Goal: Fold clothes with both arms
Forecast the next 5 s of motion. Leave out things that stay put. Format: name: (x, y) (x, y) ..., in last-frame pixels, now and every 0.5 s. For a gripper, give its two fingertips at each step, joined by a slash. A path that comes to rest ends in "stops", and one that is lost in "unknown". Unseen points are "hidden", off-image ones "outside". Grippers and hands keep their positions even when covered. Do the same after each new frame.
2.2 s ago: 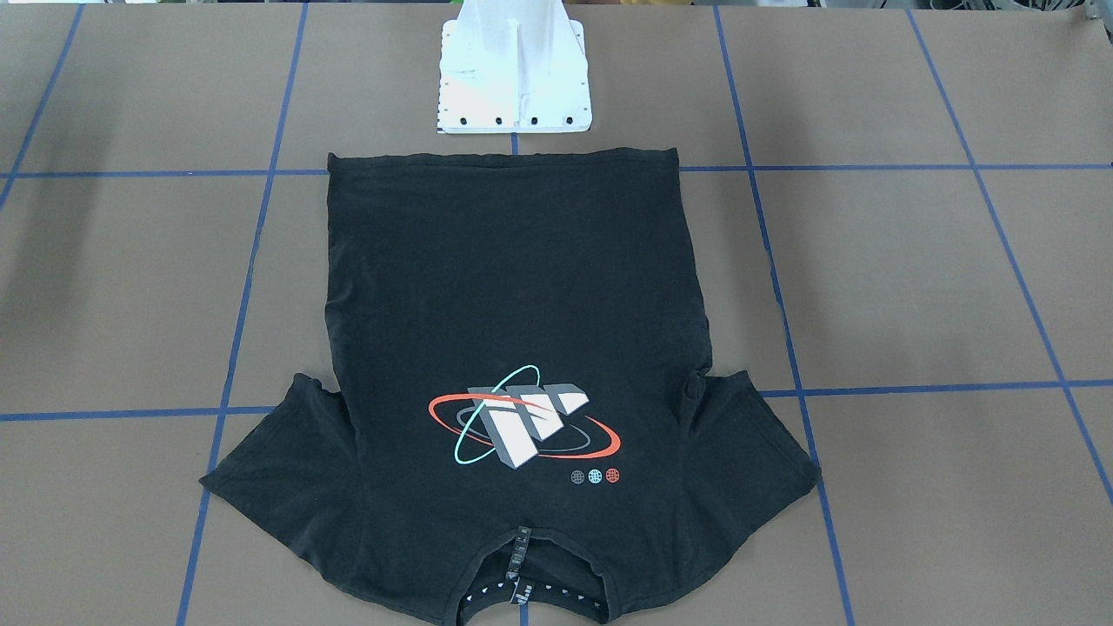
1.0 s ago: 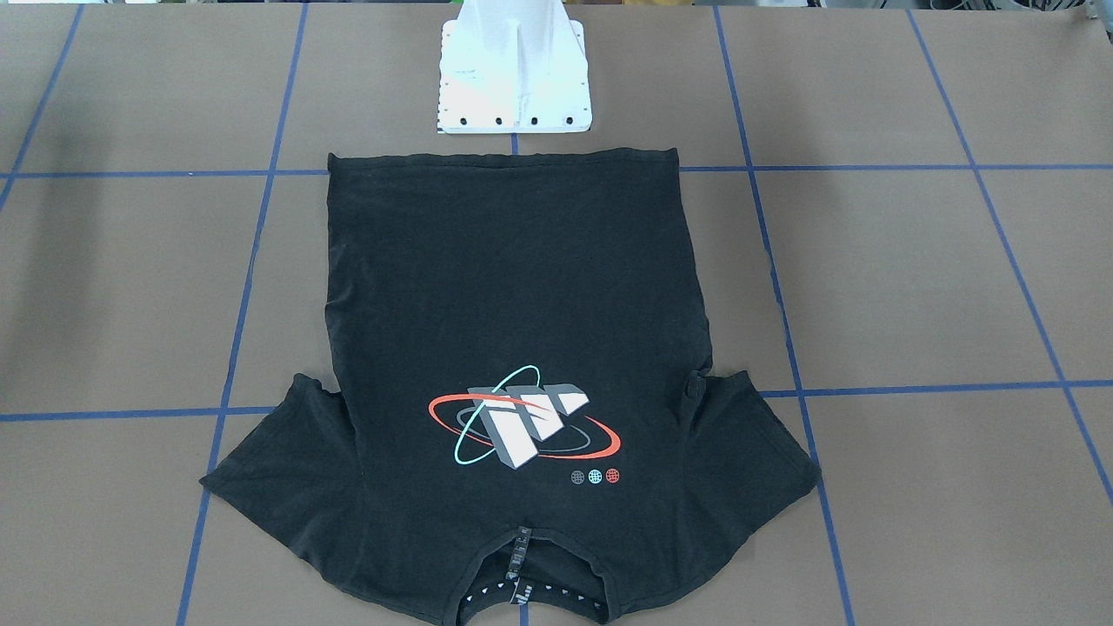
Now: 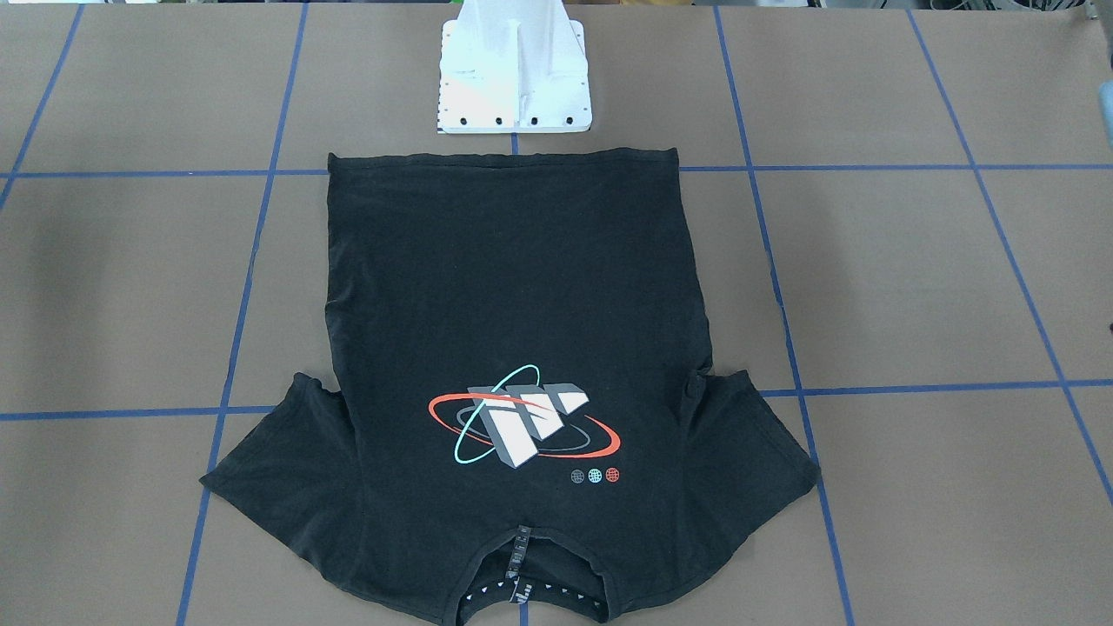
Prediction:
robot's left gripper: outside (1023, 400)/(940, 355) (980, 416)/(899, 375) (974, 416)/(894, 375) stops
robot's right gripper: outside outside (156, 471)/(85, 477) (222, 477)/(161, 478) (232, 488)/(180, 488) (236, 489)/(190, 488) (229, 490)/(207, 490) (222, 490)/(217, 490) (255, 497)/(254, 497) (342, 508)/(341, 507) (421, 506)/(420, 506)

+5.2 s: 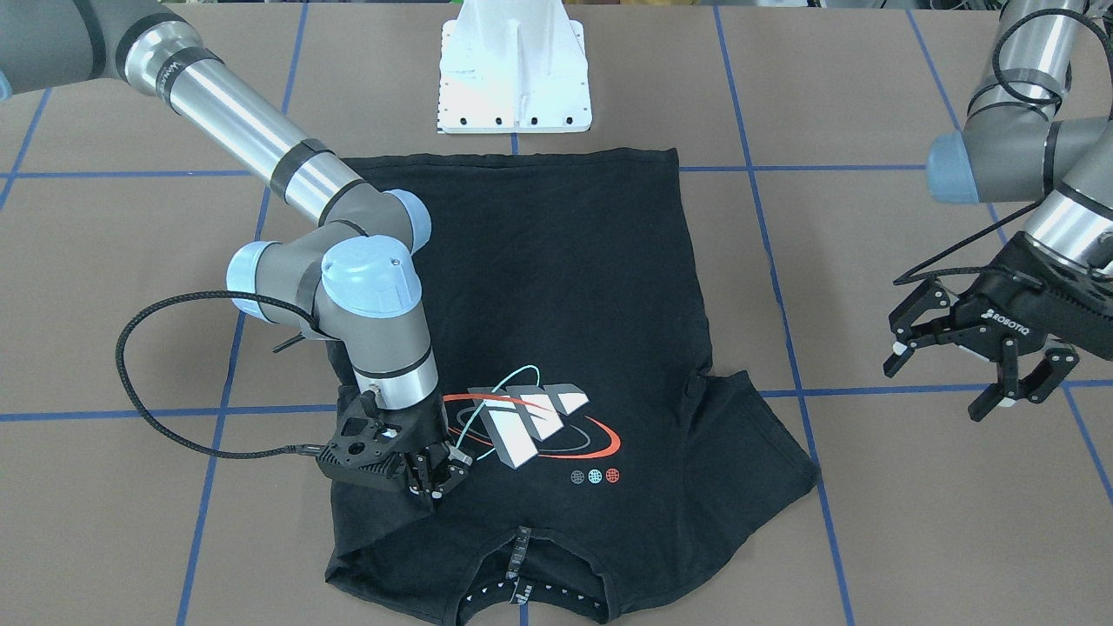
robot's left gripper: (968, 415)/(889, 374) (966, 414)/(887, 374) (944, 429)/(865, 397) (892, 491)/(818, 474) (864, 500)/(798, 486) (846, 496)/(804, 488) (836, 493)/(802, 486) (837, 486)/(808, 480) (824, 477)/(799, 471) (809, 473)/(797, 470) (803, 470)/(801, 469)
robot's right gripper: (433, 506)/(432, 506) (465, 511)/(429, 503) (449, 506)/(373, 489) (261, 444)/(182, 441) (124, 400)/(40, 405) (110, 398)/(25, 403) stops

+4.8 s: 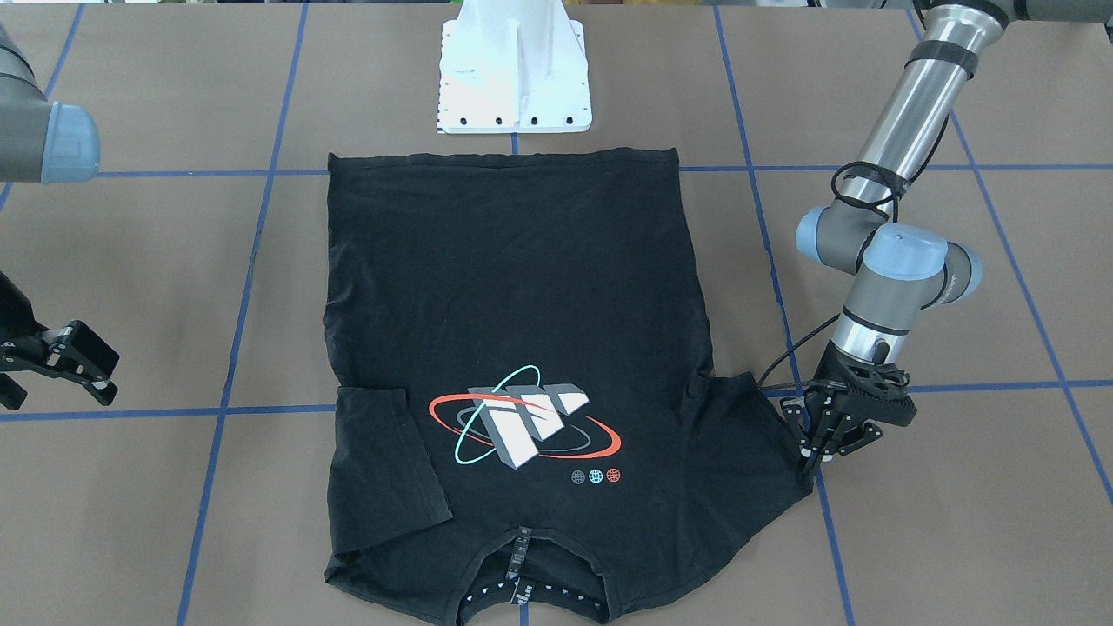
robot's left gripper: (806, 471)/(804, 470) (789, 463)/(786, 462) (706, 445)/(704, 444) (608, 448)/(606, 448) (594, 452)/(590, 452) (634, 421)/(574, 406) (697, 328)/(631, 305) (737, 249)/(678, 227) (720, 204)/(668, 190) (698, 167)/(654, 157) (682, 156)/(649, 150)
robot's right gripper: (110, 398)/(25, 403) (110, 398)/(26, 403) (110, 399)/(26, 403) (109, 399)/(25, 403) (110, 399)/(26, 403) (126, 386)/(46, 387) (205, 304)/(135, 302) (288, 224)/(226, 221) (339, 169)/(282, 168) (343, 154)/(287, 155) (343, 155)/(286, 155)

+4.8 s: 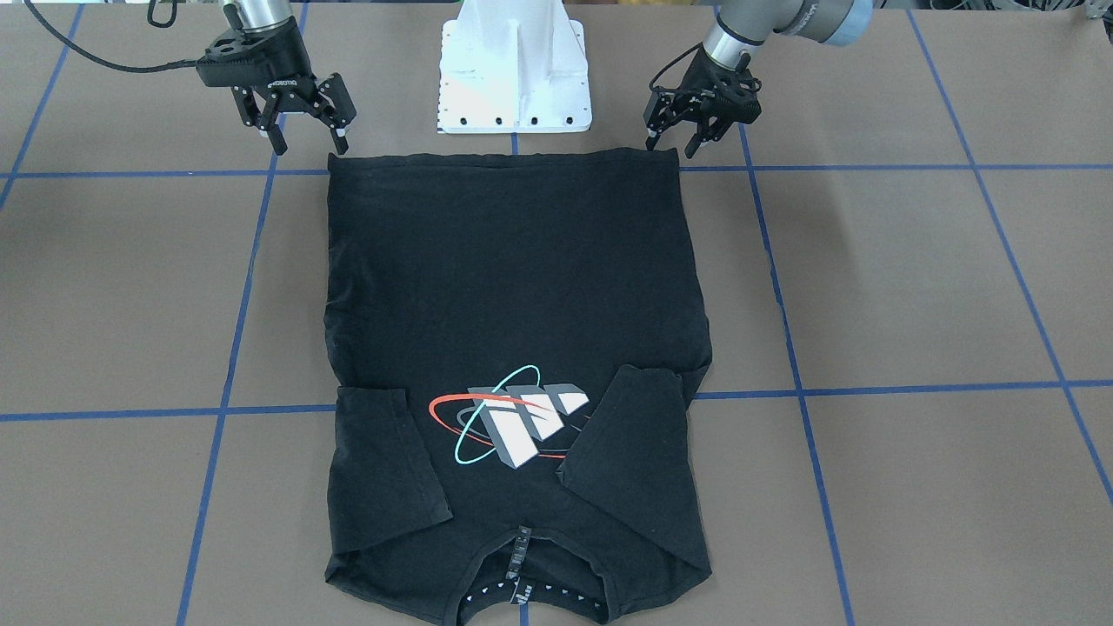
robot's left gripper: (687, 157)/(647, 149) (680, 158)/(652, 153) (673, 160)/(658, 157) (667, 158)/(666, 158) (661, 154)/(660, 154) (656, 146)/(655, 146) (654, 145)/(654, 145) (654, 145)/(653, 145) (654, 145)/(653, 145) (653, 144)/(652, 144) (649, 120)/(648, 120)
robot's right gripper: (343, 155)/(286, 155) (343, 155)/(286, 155) (342, 155)/(286, 155) (344, 154)/(289, 154) (359, 152)/(306, 152) (366, 158)/(317, 157) (359, 163)/(316, 162) (349, 169)/(321, 168) (341, 171)/(330, 170) (336, 170)/(334, 170) (345, 148)/(343, 148)

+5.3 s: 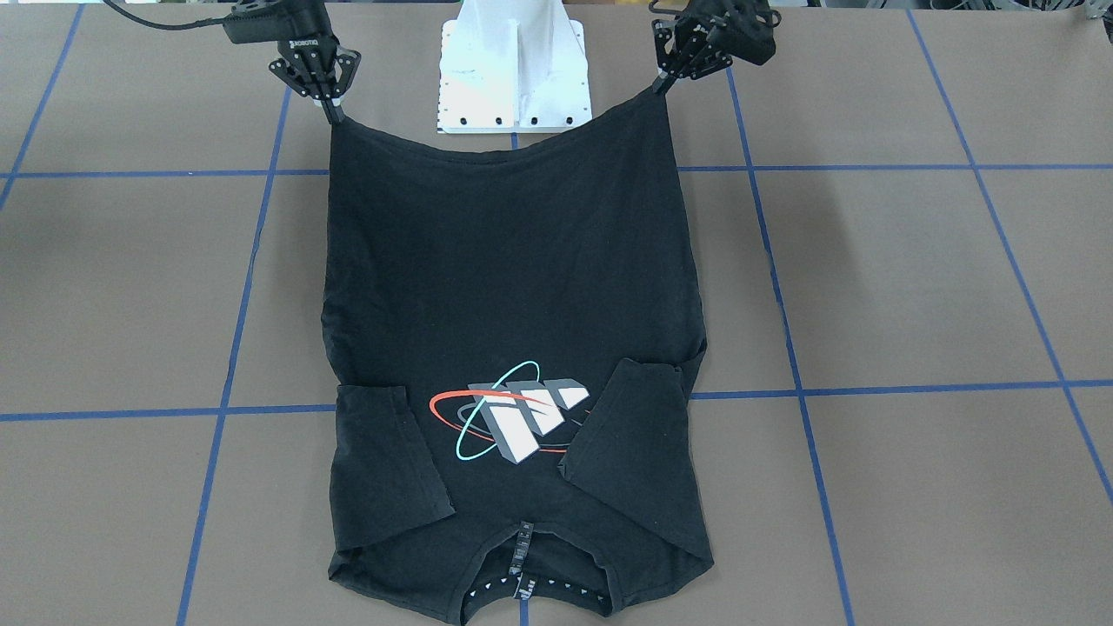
black printed T-shirt: (515, 370) (516, 313) (516, 256) (517, 280) (517, 306) (517, 325) (517, 344) (515, 354) stops
robot's left gripper: (657, 94)/(657, 94) (679, 38)/(678, 38) (680, 0)/outside (662, 125)/(661, 124) (706, 229)/(705, 228) (712, 299)/(711, 299) (718, 358)/(717, 358) (718, 401)/(717, 400) (712, 435)/(711, 434) stops
robot's right gripper: (340, 123)/(338, 123) (338, 41)/(337, 41) (342, 14)/(341, 14) (331, 61)/(330, 61) (326, 142)/(325, 142) (316, 196)/(315, 196) (321, 276)/(319, 276) (295, 349)/(293, 348) (296, 404)/(294, 403) (292, 420)/(290, 420) (284, 422)/(282, 421)

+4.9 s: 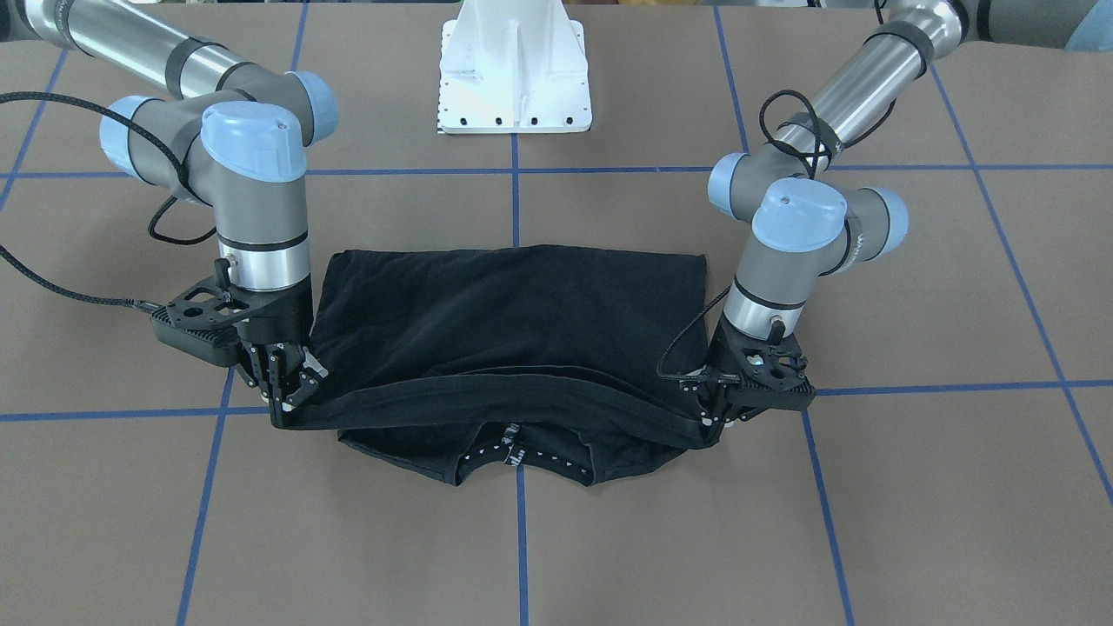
black printed T-shirt: (513, 358) (515, 358) (516, 358) (517, 358) (517, 358) (517, 358) (517, 358) (517, 358) (541, 364) (607, 380) (663, 393)
robot's left gripper: (710, 436)/(709, 436) (709, 437)/(707, 437) (736, 426)/(679, 406) (781, 358)/(720, 331) (740, 301)/(688, 277) (710, 272)/(661, 252) (708, 271)/(670, 256) (684, 261)/(675, 257) (684, 258)/(682, 257) (773, 317)/(771, 316) (871, 463)/(869, 462)
robot's right gripper: (285, 422)/(283, 421) (288, 428)/(271, 421) (307, 418)/(242, 396) (290, 375)/(222, 360) (288, 364)/(220, 349) (283, 355)/(215, 341) (283, 353)/(215, 340) (284, 354)/(215, 340) (284, 354)/(216, 340) (298, 349)/(230, 337) (312, 344)/(245, 333)

